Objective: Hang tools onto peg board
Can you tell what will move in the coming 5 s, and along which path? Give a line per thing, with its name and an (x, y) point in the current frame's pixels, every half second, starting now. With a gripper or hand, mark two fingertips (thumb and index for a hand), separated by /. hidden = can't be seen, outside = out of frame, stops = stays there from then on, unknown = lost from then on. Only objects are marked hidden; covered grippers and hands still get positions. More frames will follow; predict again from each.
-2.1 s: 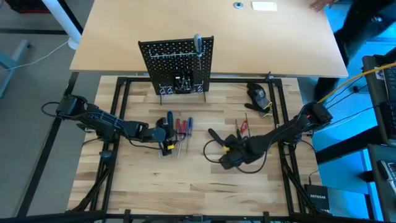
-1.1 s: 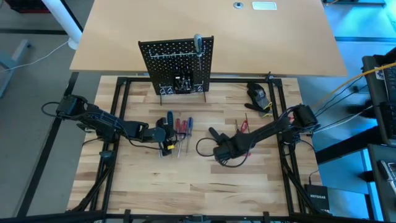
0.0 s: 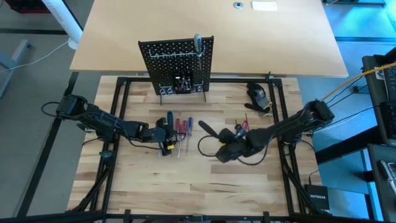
large black screwdriver: (215, 134) (196, 110) (195, 80) (193, 57) (190, 56) (190, 53) stops
robot's right gripper: (221, 142)/(222, 141) (201, 116)/(201, 115) (193, 82)/(193, 81) (191, 68)/(192, 67) (188, 65)/(189, 64) (189, 62)/(190, 62) (192, 60)/(192, 59) (194, 59)/(195, 58) (194, 59)/(195, 58) (192, 63)/(197, 60) (190, 78)/(195, 74)

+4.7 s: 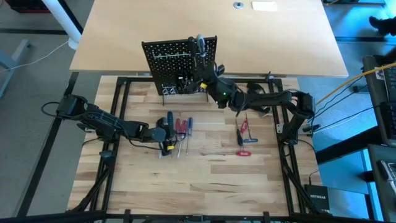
grey-handled screwdriver: (161, 138) (161, 138) (161, 138) (161, 138) (161, 138) (161, 138) (163, 137) (165, 137) (167, 135) (170, 133) (173, 130)
safety glasses: (174, 138) (174, 138) (174, 138) (174, 138) (174, 138) (174, 138) (174, 141) (173, 144) stops
robot's left gripper: (177, 132)/(178, 140) (177, 133)/(178, 141) (174, 132)/(176, 140) (160, 130)/(163, 138) (155, 140)/(160, 145) (157, 142)/(162, 147) (157, 142)/(160, 146) (156, 142)/(157, 143) (153, 139)/(153, 139) (152, 135)/(152, 136) (159, 135)/(159, 136)
robot's right gripper: (192, 67)/(197, 64) (189, 95)/(194, 89) (195, 148)/(197, 141) (194, 144)/(196, 138) (194, 144)/(196, 138) (194, 144)/(196, 138) (194, 144)/(196, 138) (194, 145)/(196, 139) (194, 145)/(196, 139) (196, 146)/(199, 139) (202, 146)/(204, 137)

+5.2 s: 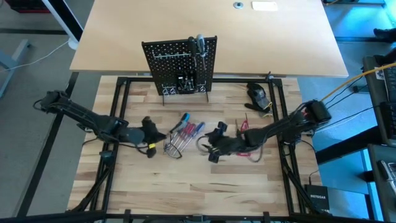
grey-handled screwdriver: (174, 129) (175, 129) (176, 129) (176, 128) (175, 127) (176, 120) (176, 118) (177, 120) (181, 117) (182, 79) (183, 70)
robot's left gripper: (167, 137)/(167, 137) (177, 127)/(177, 128) (179, 131)/(179, 131) (179, 131)/(179, 131) (179, 130)/(179, 131) (180, 122)/(180, 123) (181, 121)/(181, 121) (181, 120)/(181, 122) (167, 118)/(168, 126) (159, 124)/(160, 130) (160, 124)/(161, 130)
robot's right gripper: (202, 144)/(205, 135) (196, 142)/(198, 131) (178, 141)/(180, 129) (174, 137)/(176, 131) (175, 131)/(176, 128) (175, 124)/(179, 118) (176, 122)/(179, 118) (177, 120)/(178, 119) (180, 116)/(181, 114) (181, 86)/(181, 85) (185, 68)/(186, 68)

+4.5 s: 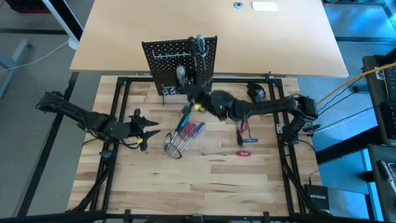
grey-handled screwdriver: (182, 79) (183, 70) (185, 61) (186, 52) stops
robot's right gripper: (181, 86)/(181, 85) (185, 68)/(186, 68) (182, 67)/(183, 66) (185, 63)/(186, 63) (185, 65)/(188, 63) (184, 70)/(189, 67) (189, 76)/(195, 72) (196, 108)/(200, 103) (218, 140)/(223, 132) (239, 137)/(246, 131) (238, 139)/(245, 135)

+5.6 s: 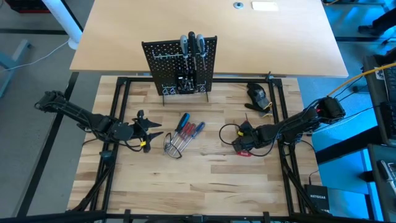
small black screwdriver: (239, 134) (239, 134) (229, 138) (217, 141) (212, 144) (209, 148) (207, 150) (205, 150) (202, 149) (197, 140) (185, 121)
robot's left gripper: (162, 126)/(163, 132) (162, 125)/(163, 132) (163, 127)/(165, 133) (176, 135)/(176, 142) (192, 137)/(192, 142) (198, 137)/(196, 142) (197, 141)/(196, 145) (197, 141)/(196, 144) (196, 144)/(195, 144) (190, 142)/(190, 142) (175, 116)/(176, 117)
robot's right gripper: (238, 140)/(245, 136) (240, 139)/(244, 137) (231, 140)/(234, 137) (215, 143)/(217, 139) (211, 149)/(212, 145) (209, 152)/(211, 149) (208, 155)/(210, 152) (208, 156)/(210, 153) (208, 155)/(209, 151) (213, 151)/(215, 143) (216, 135)/(220, 128)

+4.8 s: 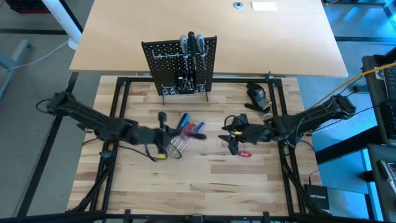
small black screwdriver: (193, 135) (172, 100) (159, 72) (160, 59) (160, 56) stops
human hand: outside outside outside outside outside outside outside outside (355, 12)/(350, 9) (319, 7)/(312, 6) outside
robot's left gripper: (181, 130)/(181, 130) (169, 97)/(169, 97) (161, 79)/(161, 79) (159, 69)/(159, 69) (165, 67)/(165, 67) (163, 64)/(163, 64) (163, 64)/(163, 64) (164, 65)/(164, 65) (164, 65)/(167, 68) (157, 65)/(161, 70) (150, 70)/(154, 75)
robot's right gripper: (218, 136)/(222, 129) (212, 134)/(216, 128) (207, 135)/(212, 129) (208, 143)/(213, 137) stops

